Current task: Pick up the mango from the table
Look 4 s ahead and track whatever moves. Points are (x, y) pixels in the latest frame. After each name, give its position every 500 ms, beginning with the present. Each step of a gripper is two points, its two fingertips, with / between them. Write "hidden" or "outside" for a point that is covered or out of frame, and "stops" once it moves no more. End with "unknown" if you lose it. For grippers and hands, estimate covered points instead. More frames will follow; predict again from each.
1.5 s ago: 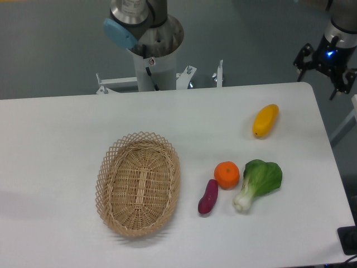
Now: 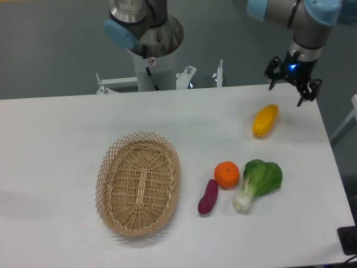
yellow mango: (266, 121) (266, 121) (266, 121) (266, 121) (266, 121) (280, 120) (295, 120) (300, 124) (301, 125)
gripper: (296, 103)/(271, 88) (285, 110)/(260, 96) (282, 120)/(258, 107) (277, 122)/(254, 109) (272, 121)/(261, 115) (286, 117)/(276, 113) (303, 122)/(291, 117) (308, 125)/(295, 120) (308, 125)/(295, 121)

